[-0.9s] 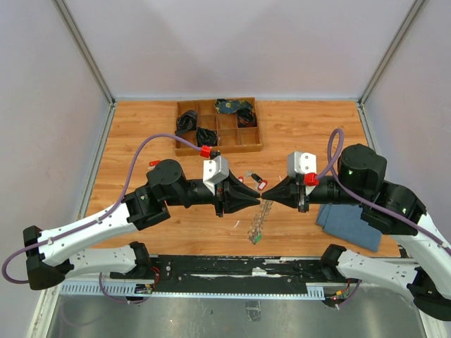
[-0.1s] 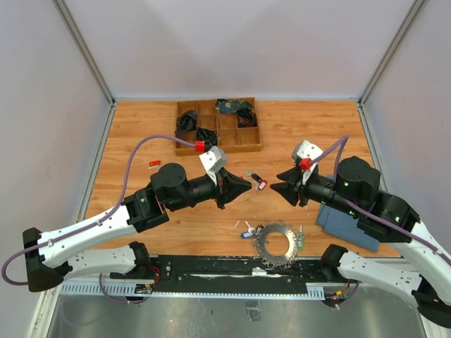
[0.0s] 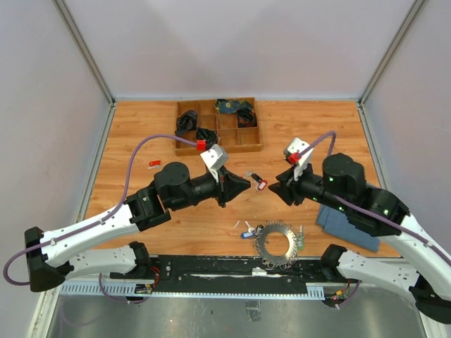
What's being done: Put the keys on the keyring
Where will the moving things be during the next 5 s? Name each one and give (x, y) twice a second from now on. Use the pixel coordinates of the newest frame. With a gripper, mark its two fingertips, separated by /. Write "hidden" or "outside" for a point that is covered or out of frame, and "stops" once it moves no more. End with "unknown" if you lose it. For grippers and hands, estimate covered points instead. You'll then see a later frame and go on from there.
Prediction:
large metal keyring with keys: (277, 244) (277, 244) (277, 244) (277, 244) (277, 244) (273, 238) (260, 222) (248, 206) stops
robot's left gripper: (250, 183)/(250, 183) (242, 184)/(243, 185) (241, 184)/(242, 184) (240, 186)/(240, 186) (239, 186)/(240, 187) (238, 185)/(238, 186) (234, 181)/(235, 182) (240, 191)/(241, 193) (242, 187)/(245, 193) (245, 194)/(247, 202) (243, 201)/(243, 203)
robot's right gripper: (269, 185)/(275, 178) (274, 211)/(282, 207) (282, 217)/(288, 217) (281, 219)/(285, 220) (279, 222)/(281, 222) (275, 212)/(276, 212) (265, 194)/(265, 193) (251, 195)/(251, 194) (246, 193)/(246, 193) (248, 189)/(248, 189) (250, 186)/(250, 186)

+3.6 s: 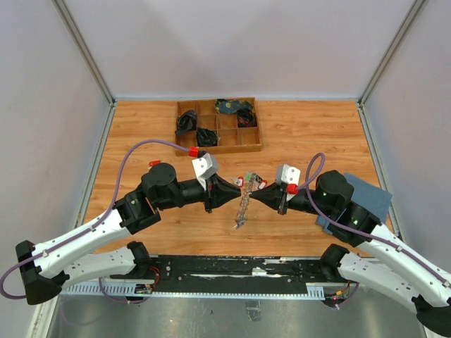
robot's left gripper: (240, 191)/(241, 193) (243, 189)/(245, 195) (245, 195)/(247, 202) (241, 201)/(241, 203) (237, 194)/(239, 199) (242, 195)/(243, 201) (243, 196)/(244, 201) (241, 190)/(242, 196) (244, 191)/(246, 199) stops

